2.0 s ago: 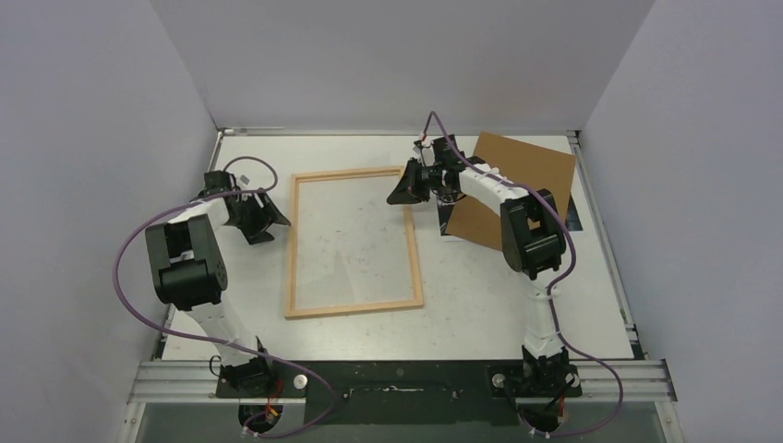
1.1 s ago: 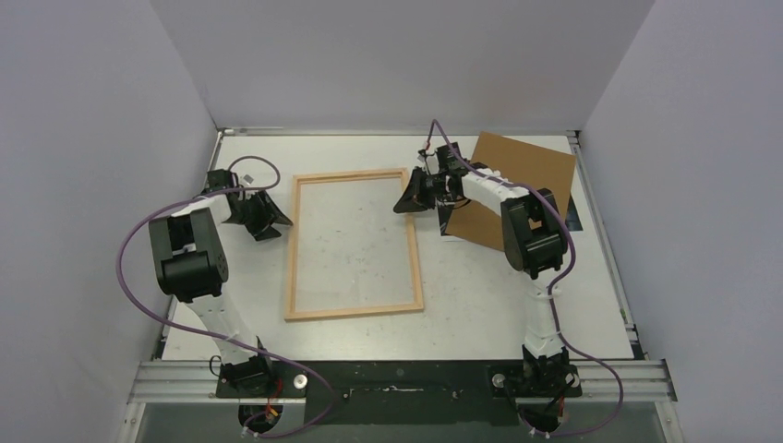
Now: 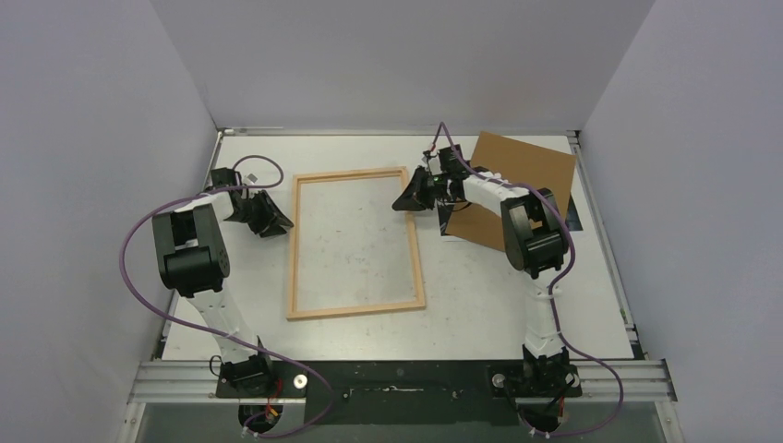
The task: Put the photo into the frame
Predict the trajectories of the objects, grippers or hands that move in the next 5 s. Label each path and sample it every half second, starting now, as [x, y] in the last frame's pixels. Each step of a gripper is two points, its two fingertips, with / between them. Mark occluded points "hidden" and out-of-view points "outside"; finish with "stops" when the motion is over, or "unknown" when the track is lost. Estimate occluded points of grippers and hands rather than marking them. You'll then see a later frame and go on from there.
robot's right gripper: [392, 207]/[394, 208] [391, 207]/[392, 209] [392, 209]/[394, 211] [395, 213]/[399, 215] [398, 214]/[400, 215] [395, 212]/[397, 212] [396, 213]/[399, 214] [393, 213]/[406, 218] [396, 213]/[411, 218] [404, 206]/[420, 211] [410, 205]/[425, 208]

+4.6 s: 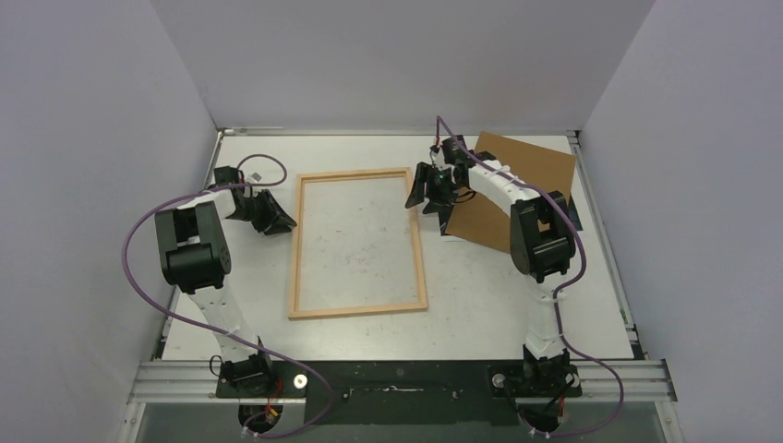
wooden picture frame: [356, 241] [356, 242] [357, 242] [357, 242] [357, 235] [356, 222] stops
clear pane: [356, 241] [356, 242] [357, 242] [357, 242] [357, 235] [356, 222] stops
robot's left gripper: [290, 229]/[295, 224] [288, 230]/[298, 220] [285, 236]/[298, 223] [291, 248]/[302, 239] [294, 244]/[302, 236] [296, 227]/[304, 219] [295, 225]/[304, 216] [272, 225]/[289, 212] [301, 194]/[321, 182] [373, 196]/[390, 186] [425, 202]/[437, 194]
robot's right gripper: [407, 206]/[423, 212] [408, 206]/[423, 209] [403, 220]/[419, 222] [407, 233]/[421, 234] [408, 232]/[418, 233] [407, 215]/[417, 217] [404, 209]/[417, 212] [428, 197]/[445, 201] [514, 197]/[534, 212] [558, 217]/[577, 239] [541, 226]/[559, 243]

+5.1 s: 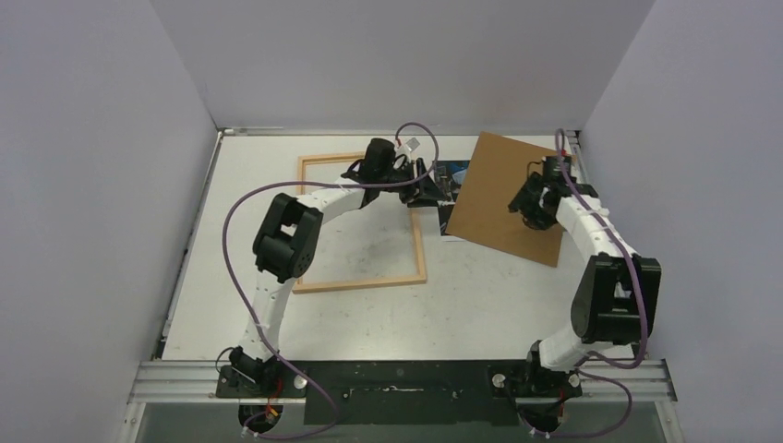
brown backing board: [515, 196] [515, 196] [515, 196] [516, 196] [520, 196] [535, 198] stops
robot's left gripper: [438, 202]/[445, 197] [442, 195]/[444, 194] [443, 214]/[445, 212] [445, 213]/[447, 212] [441, 217]/[442, 216] [440, 216]/[442, 216] [428, 195]/[430, 195] [334, 160]/[338, 158] [313, 180]/[316, 178] [304, 181]/[307, 177] [303, 184]/[306, 180]
robot's right gripper: [512, 212]/[527, 222] [459, 196]/[461, 198] [448, 204]/[451, 206] [449, 207]/[453, 209] [455, 210]/[459, 212] [482, 225]/[485, 226] [474, 209]/[491, 208] [461, 234]/[480, 217] [455, 249]/[465, 226] [450, 247]/[457, 224] [450, 239]/[456, 219]

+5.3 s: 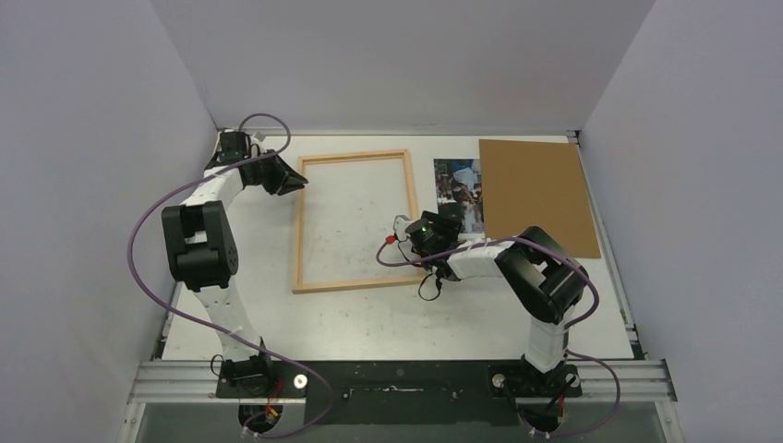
robot's left gripper: [304, 185]/[306, 181] [310, 183]/[313, 178] [324, 185]/[329, 179] [333, 187]/[338, 181] [358, 183]/[366, 174] [404, 195]/[414, 185] [420, 207]/[432, 198] [427, 218]/[442, 210] [436, 220]/[450, 211] [446, 223]/[458, 214] [450, 223]/[461, 214]
robot's right gripper: [450, 237]/[456, 218] [449, 234]/[456, 218] [455, 225]/[460, 215] [453, 233]/[461, 216] [470, 209]/[491, 202] [456, 215]/[476, 219] [458, 220]/[477, 227] [456, 220]/[474, 228] [462, 218]/[478, 227] stops

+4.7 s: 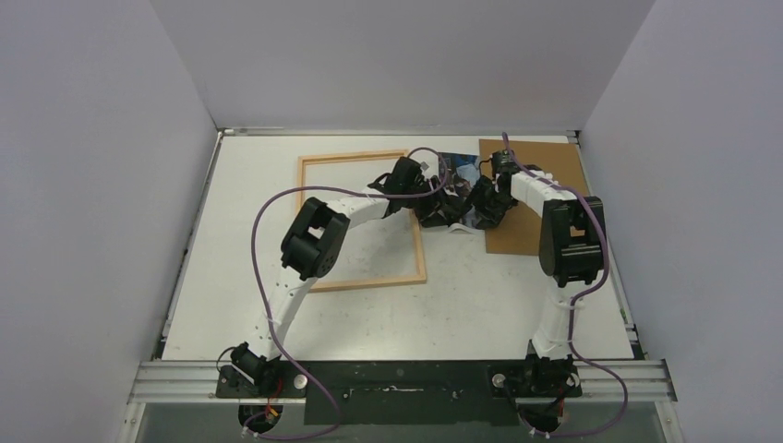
photo print with white back: [508, 195] [508, 195] [508, 195] [508, 195] [508, 195] [508, 196] [508, 196] [508, 195] [475, 179] [442, 157] [397, 146]
robot's left gripper: [448, 223]/[460, 214] [448, 224]/[461, 216] [449, 225]/[463, 216] [449, 226]/[461, 214] [449, 221]/[462, 210] [446, 210]/[458, 203] [451, 216]/[456, 213] [451, 210]/[452, 209] [431, 171]/[433, 171] [409, 157]/[411, 157] [388, 121]/[390, 120]
robot's right gripper: [462, 217]/[477, 228] [461, 215]/[476, 227] [461, 214]/[476, 227] [462, 214]/[476, 227] [464, 213]/[477, 227] [464, 214]/[478, 227] [465, 214]/[478, 227] [474, 215]/[490, 227] [482, 188]/[499, 200] [460, 162]/[489, 165] [416, 180]/[449, 163]

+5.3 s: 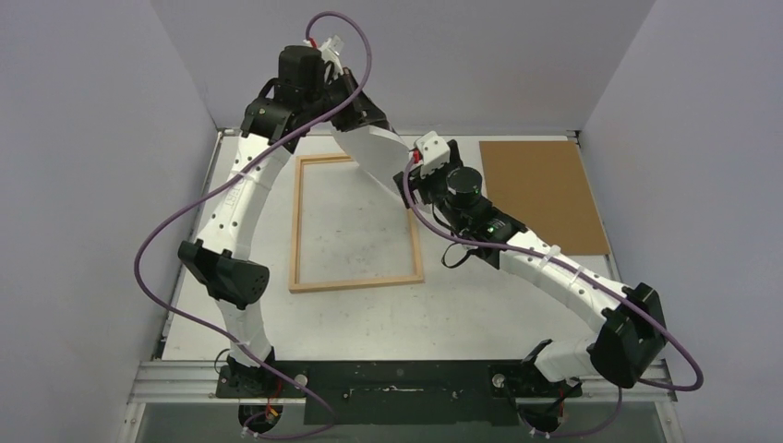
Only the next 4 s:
photo print with white back: [383, 153] [379, 151] [374, 154] [367, 164] [366, 163] [365, 162] [353, 145] [353, 152] [339, 170]
robot's left gripper: [382, 116]/[384, 115] [373, 112]/[374, 111] [367, 112]/[369, 111] [354, 108]/[356, 107] [356, 112]/[357, 111] [345, 116]/[362, 102] [220, 95]/[247, 75] [212, 137]/[243, 118] [231, 195]/[256, 174]
robot's right gripper: [400, 176]/[433, 155] [399, 165]/[424, 149] [393, 158]/[402, 151] [388, 162]/[393, 157] [380, 163]/[387, 156] [382, 158]/[384, 156] [379, 137]/[381, 135] [368, 140]/[370, 140] [345, 149]/[346, 151]

